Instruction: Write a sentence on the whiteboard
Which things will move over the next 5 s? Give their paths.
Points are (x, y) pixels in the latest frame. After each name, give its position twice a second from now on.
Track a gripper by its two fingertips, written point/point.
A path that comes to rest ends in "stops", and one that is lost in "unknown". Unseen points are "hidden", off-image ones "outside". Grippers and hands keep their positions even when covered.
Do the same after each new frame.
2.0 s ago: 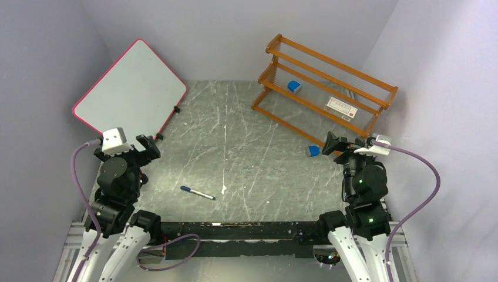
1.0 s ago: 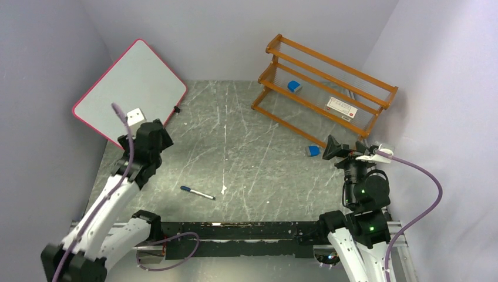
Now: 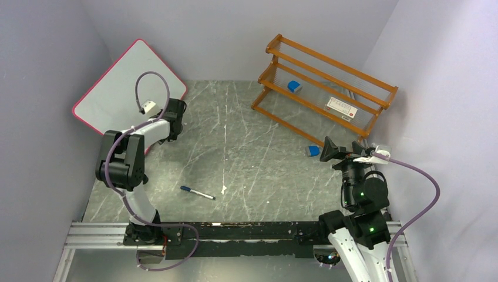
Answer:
red-framed whiteboard: (132, 100) (132, 98) (140, 97) (176, 107) (211, 119) (229, 130) (234, 129) stops
robot's left gripper: (157, 138)/(165, 130) (158, 138)/(161, 136) (162, 140)/(163, 139) (184, 154)/(186, 154) (208, 165)/(209, 165) (223, 177)/(224, 176) (228, 177)/(238, 174) (218, 178)/(236, 173) (188, 190)/(208, 181) (185, 192)/(194, 185) (187, 193)/(193, 188)

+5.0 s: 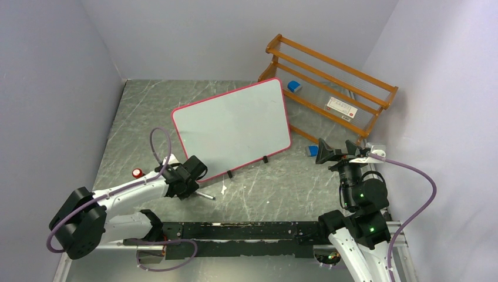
white marker pen: (199, 193) (191, 200) (191, 201) (191, 193) (193, 169) (215, 145) (231, 135) (240, 133) stops
blue marker cap: hidden hidden hidden hidden (181, 154) (204, 130) (219, 120) (228, 119) stops
robot's left gripper: (187, 193)/(193, 188) (185, 195)/(188, 193) (186, 194)/(188, 194) (185, 184)/(186, 183) (184, 159)/(184, 158) (209, 135)/(210, 134) (225, 125)/(225, 125) (235, 126)/(235, 125) stops
robot's right gripper: (321, 138)/(346, 139) (320, 138)/(346, 139) (320, 138)/(345, 139) (305, 139)/(329, 136) (281, 142)/(300, 132) (260, 145)/(275, 133) (238, 153)/(253, 140) (235, 143)/(247, 135) (237, 139)/(244, 135) (241, 138)/(245, 136) (244, 138)/(245, 137)

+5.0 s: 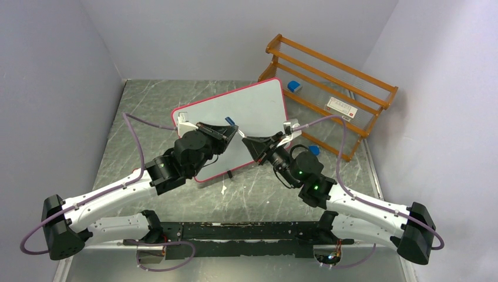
white marker pen: (243, 135) (245, 138) (253, 138) (250, 149) (247, 154) stops
blue marker cap: (230, 122) (232, 126) (239, 130) (235, 145) hidden (230, 157) (230, 158) hidden hidden hidden hidden
robot's left gripper: (236, 127)/(236, 126) (219, 134)/(235, 128) (211, 124)/(232, 138) (222, 135)/(233, 157) (233, 137)/(237, 156) (237, 152)/(236, 166) (236, 160)/(236, 162) stops
robot's right gripper: (244, 138)/(246, 137) (248, 140)/(250, 139) (257, 140)/(258, 139) (254, 150)/(256, 149) (252, 155)/(252, 154) (250, 158)/(251, 156) (249, 159)/(249, 157) (247, 162)/(248, 156) (247, 160)/(248, 157) stops

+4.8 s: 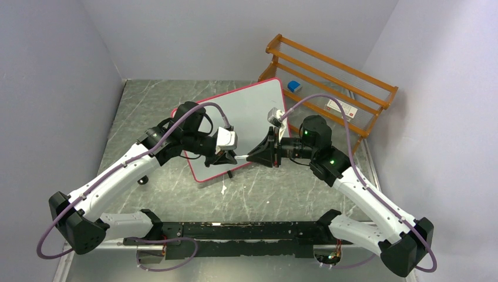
white marker pen: (244, 157) (247, 156) (255, 151) (272, 143) (292, 135) (297, 134) (298, 134) (296, 133) (293, 133) (284, 130) (275, 129)
robot's left gripper: (237, 160)/(237, 162) (237, 159)/(237, 161) (228, 153)/(228, 155) (230, 162)/(231, 164) (250, 189)/(251, 190) (254, 195)/(255, 196) (255, 193)/(258, 198) (252, 171)/(265, 189) (225, 124)/(246, 138) (187, 95)/(209, 103) (161, 106)/(177, 107)
robot's right gripper: (247, 158)/(247, 155) (248, 157)/(248, 156) (260, 154)/(260, 153) (282, 142)/(283, 140) (299, 136)/(300, 135) (300, 136)/(302, 136) (301, 137)/(302, 136) (299, 137)/(301, 136) (296, 136)/(297, 135) (287, 131)/(288, 131) (278, 132)/(280, 131)

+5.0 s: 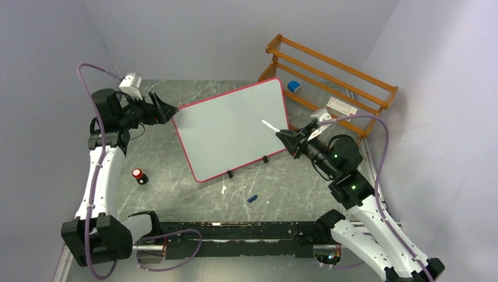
red-framed whiteboard: (234, 129) (234, 129) (239, 131) (244, 132) (247, 133) stops
white marker pen: (275, 129) (269, 129) (260, 133) (252, 138) (236, 141) (227, 142) hidden hidden hidden hidden hidden
robot's left gripper: (162, 108)/(178, 109) (177, 111)/(183, 112) (185, 118)/(185, 118) (194, 123)/(194, 123) (198, 125)/(198, 125) stops
robot's right gripper: (278, 131)/(279, 130) (273, 131)/(274, 130) (268, 132)/(269, 131) (260, 137)/(261, 136) (238, 142)/(240, 141) (225, 142)/(226, 141) (217, 144)/(218, 143) (211, 142)/(213, 141) (208, 143)/(209, 142) stops

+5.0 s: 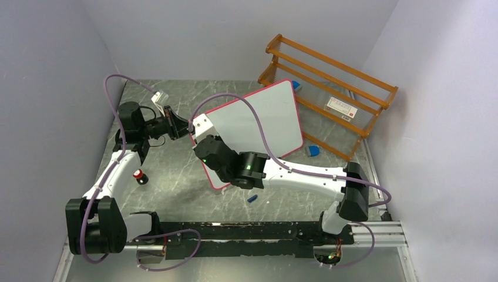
robot's right gripper: (207, 143)/(208, 142) (209, 141)/(210, 140) (214, 140)/(215, 139) (214, 140)/(216, 139) (213, 140)/(214, 139) (211, 141)/(213, 140) (212, 140)/(213, 139) (213, 142)/(214, 141) (216, 147)/(218, 146) (220, 149)/(222, 148) (225, 147)/(226, 146)

